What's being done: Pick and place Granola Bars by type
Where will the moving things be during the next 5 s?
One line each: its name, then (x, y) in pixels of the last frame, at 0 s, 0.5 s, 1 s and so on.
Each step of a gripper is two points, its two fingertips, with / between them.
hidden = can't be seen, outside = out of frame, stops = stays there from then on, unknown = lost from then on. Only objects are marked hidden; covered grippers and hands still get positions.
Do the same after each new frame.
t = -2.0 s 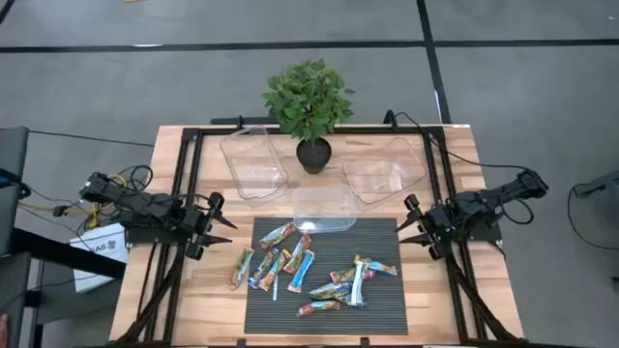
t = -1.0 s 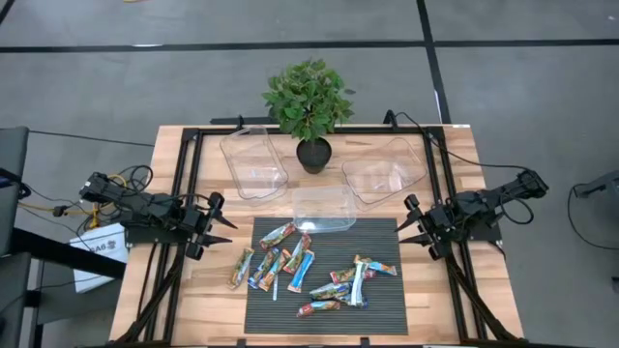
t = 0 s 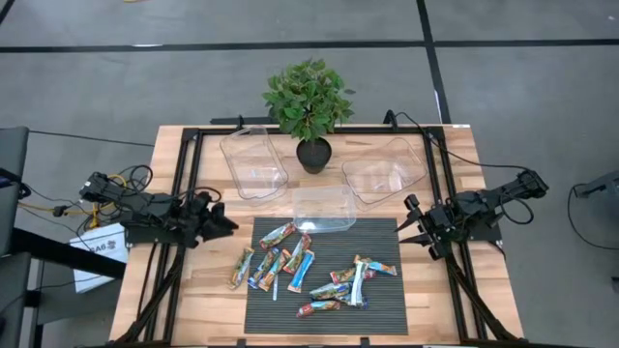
robot's left gripper: (239, 227)/(235, 233) (240, 222)/(237, 227) (247, 207)/(249, 213) (268, 221)/(274, 228) (278, 235)/(284, 244) (277, 225)/(285, 233) (275, 228)/(284, 241) (277, 233)/(285, 246) (278, 234)/(282, 243) (280, 240)/(280, 240) (283, 236)/(283, 236)

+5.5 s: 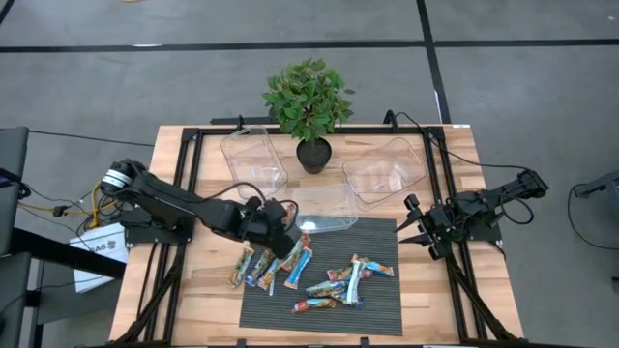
red granola bar: (280, 218) (268, 198) (255, 178) (249, 169) (254, 174) (258, 179) (262, 183) stops
robot's left gripper: (285, 222)/(285, 223) (277, 199)/(277, 200) (257, 182)/(257, 183) (245, 159)/(245, 160) (250, 169)/(251, 169) (259, 180)/(259, 181) (257, 177)/(260, 183) (260, 173)/(264, 180) (277, 176)/(281, 183) (274, 225)/(277, 231) (243, 250)/(249, 254)

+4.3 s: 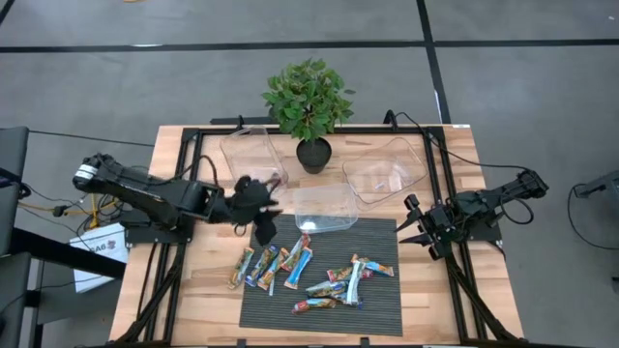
green granola bar: (241, 268) (241, 268) (241, 268) (241, 268) hidden (241, 268) (240, 268) (248, 269) (270, 259) (293, 249) (297, 223)
robot's left gripper: (279, 205)/(282, 212) (256, 244)/(261, 248) (234, 265)/(239, 270) (230, 269)/(236, 275) (236, 260)/(246, 269) (235, 255)/(245, 264) (238, 261)/(242, 264) (251, 268)/(252, 270) (274, 257)/(275, 259) (299, 243)/(299, 245) (302, 222)/(303, 224)

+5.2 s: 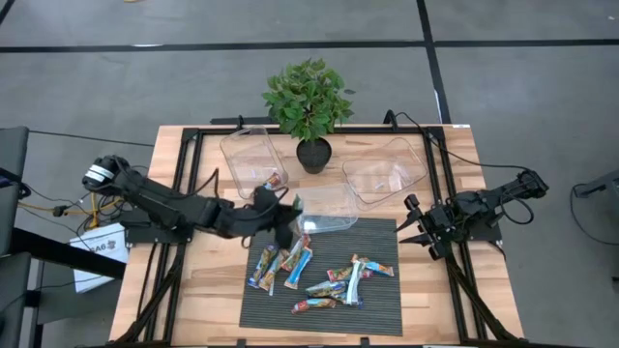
green granola bar: (297, 211) (309, 202) (309, 209) (311, 210) stops
robot's left gripper: (301, 206)/(302, 207) (318, 194)/(320, 195) (311, 204)/(313, 204) (306, 202)/(310, 203) (305, 201)/(311, 202) (318, 211)/(324, 216) (322, 244)/(325, 251) (295, 274)/(299, 281) (268, 267)/(273, 273) (270, 266)/(274, 273) (275, 268)/(278, 274)

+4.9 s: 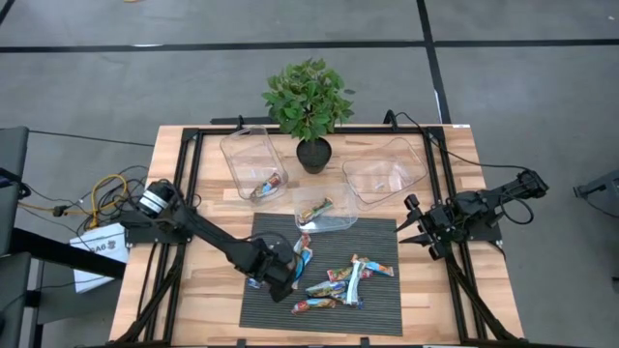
orange granola bar: hidden hidden (280, 263) (288, 247) (298, 228) (308, 208) (316, 205) (322, 207) (325, 215) stops
robot's left gripper: (274, 269)/(278, 275) (276, 270)/(277, 273) (280, 268)/(280, 268) (293, 244)/(293, 244) (299, 222)/(299, 222) (314, 207)/(314, 207) (325, 207)/(325, 207) (324, 208)/(324, 208) (323, 205)/(325, 211) (327, 210)/(329, 216) (318, 239)/(321, 245)

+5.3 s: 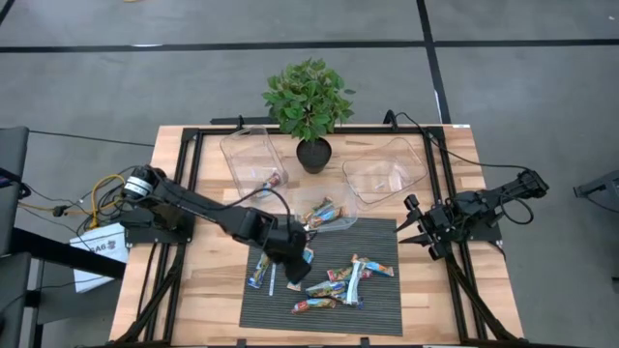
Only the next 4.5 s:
dark blue granola bar: (262, 266) (262, 266) (262, 266) (262, 266) (262, 266) (262, 265) (275, 259) (311, 235) (352, 205) (361, 190)
robot's left gripper: (295, 262)/(299, 267) (261, 267)/(266, 272) (256, 266)/(265, 274) (256, 256)/(269, 266) (258, 257)/(271, 267) (260, 258)/(265, 262) (274, 258)/(274, 259) (313, 230)/(314, 231) (358, 200)/(358, 201) (365, 184)/(366, 185)
robot's right gripper: (398, 242)/(394, 233) (398, 242)/(394, 234) (398, 242)/(394, 234) (398, 243)/(394, 234) (398, 242)/(393, 234) (398, 243)/(393, 234) (398, 243)/(393, 234) (402, 214)/(398, 206) (407, 185)/(402, 184) (387, 198)/(382, 191)

